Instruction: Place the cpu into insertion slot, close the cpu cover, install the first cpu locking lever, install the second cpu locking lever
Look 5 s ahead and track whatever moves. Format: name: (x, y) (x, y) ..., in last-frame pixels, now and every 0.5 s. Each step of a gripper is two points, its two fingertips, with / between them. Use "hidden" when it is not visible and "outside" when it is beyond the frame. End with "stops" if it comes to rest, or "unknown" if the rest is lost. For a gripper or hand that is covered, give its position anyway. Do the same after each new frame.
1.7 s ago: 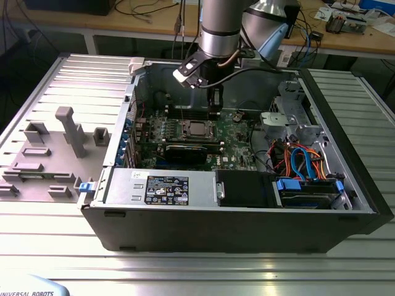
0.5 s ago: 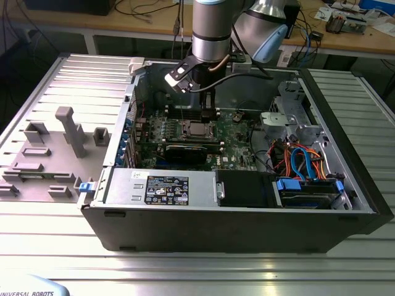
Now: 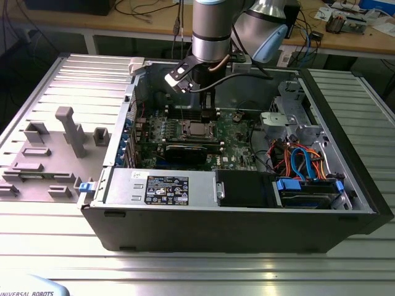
gripper: (205, 122)/(205, 122) (205, 122)/(205, 122) (204, 123)/(203, 122) (201, 123)/(201, 123) (201, 123)/(201, 123) (200, 123)/(200, 123) (192, 125)/(192, 125) stops

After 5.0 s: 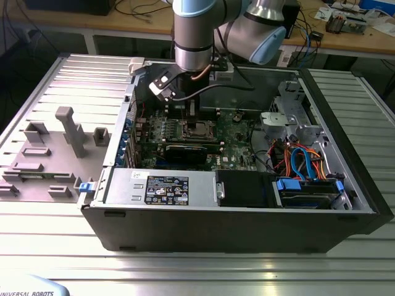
gripper: (191, 128)/(191, 127) (196, 128)/(196, 128) (198, 128)/(198, 128) (198, 128)/(198, 128) (198, 128)/(198, 128) (198, 128)/(198, 127) (198, 122)/(198, 122) (198, 116)/(198, 116) stops

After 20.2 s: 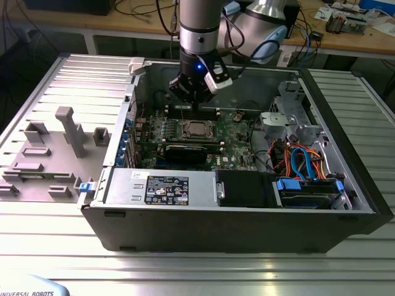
metal cpu locking lever: (181, 109) (181, 109) (181, 109) (181, 109) (181, 109) (181, 109) (181, 109) (182, 109) (184, 109) (190, 113) (195, 115)
gripper: (195, 112)/(195, 112) (189, 112)/(188, 112) (185, 112)/(185, 112) (183, 112)/(182, 112) (178, 112)/(178, 112) (176, 111)/(176, 111) (176, 107)/(176, 107) (177, 107)/(177, 107) (180, 107)/(180, 107) (183, 107)/(183, 107) (184, 107)/(184, 107)

